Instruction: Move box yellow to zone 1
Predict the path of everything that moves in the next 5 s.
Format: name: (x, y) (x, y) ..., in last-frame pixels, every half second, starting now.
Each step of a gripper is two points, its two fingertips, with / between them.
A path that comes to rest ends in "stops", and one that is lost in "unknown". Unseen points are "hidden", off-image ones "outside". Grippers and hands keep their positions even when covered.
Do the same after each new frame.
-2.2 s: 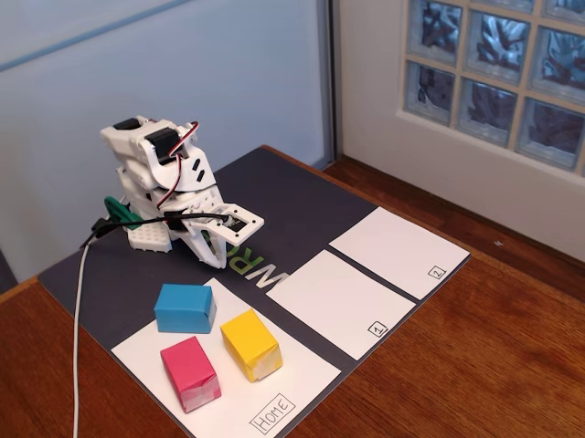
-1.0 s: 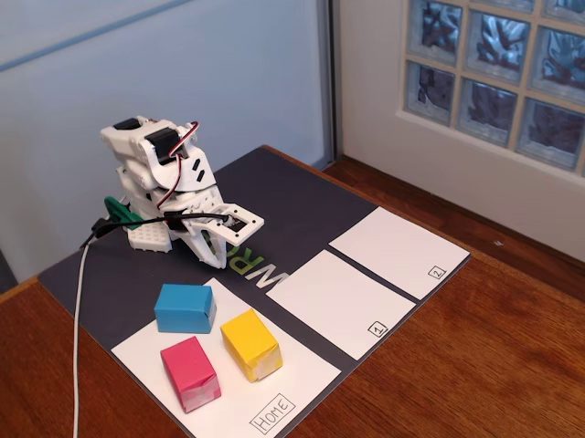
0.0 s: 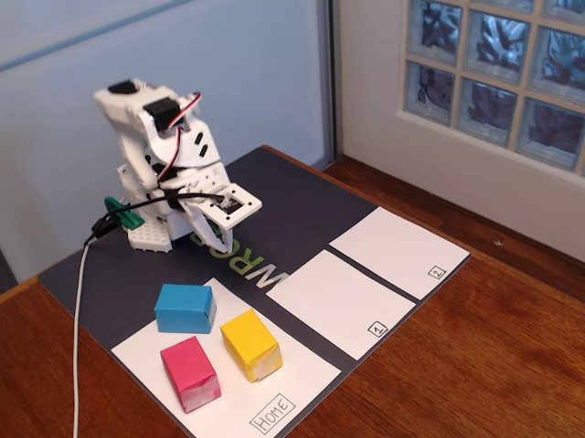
yellow box: (251, 345) (251, 345) (251, 345) (251, 345) (251, 345) (251, 345) (251, 345) (257, 342) (250, 318) (237, 247) (272, 236)
gripper: (230, 254)/(230, 254) (228, 271)/(228, 271) (232, 299)/(231, 299) (250, 319)/(243, 323) (260, 317)/(206, 354) (267, 324)/(216, 360) (274, 338)/(224, 373) (279, 341)/(244, 367) (272, 322)/(248, 340) (260, 261)/(235, 278) (291, 227)/(264, 241)

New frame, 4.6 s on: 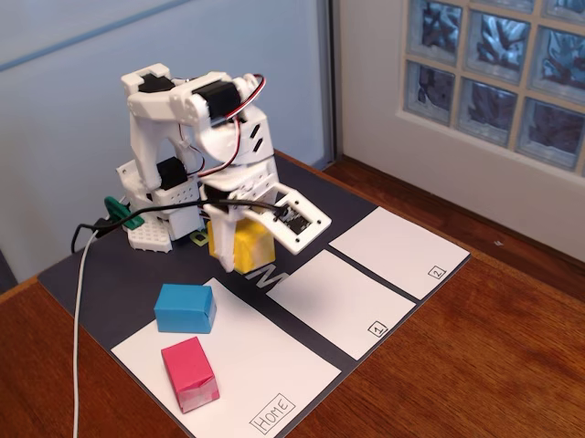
yellow box: (241, 239) (280, 236) (313, 237) (326, 259) (335, 277) (334, 281) stops
gripper: (264, 253)/(238, 269) (296, 223)/(270, 237) (336, 250)/(312, 264) (356, 280)/(334, 296) (355, 286)/(333, 301) (356, 289)/(321, 313) (365, 276)/(321, 308) (372, 223)/(337, 260) (313, 217)/(307, 224) (261, 213)/(261, 213) (226, 240)/(226, 240)

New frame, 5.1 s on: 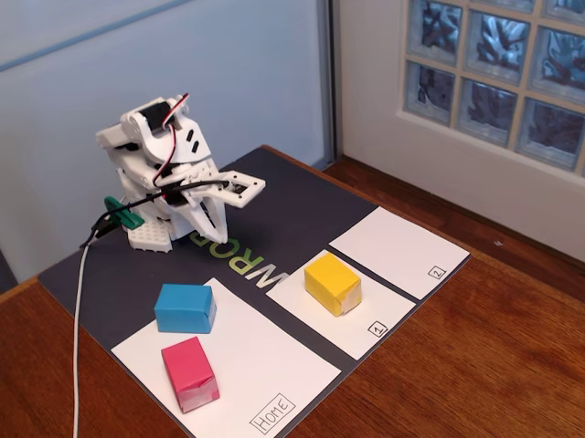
gripper: (225, 243)/(225, 243) (223, 255)/(223, 255) stops

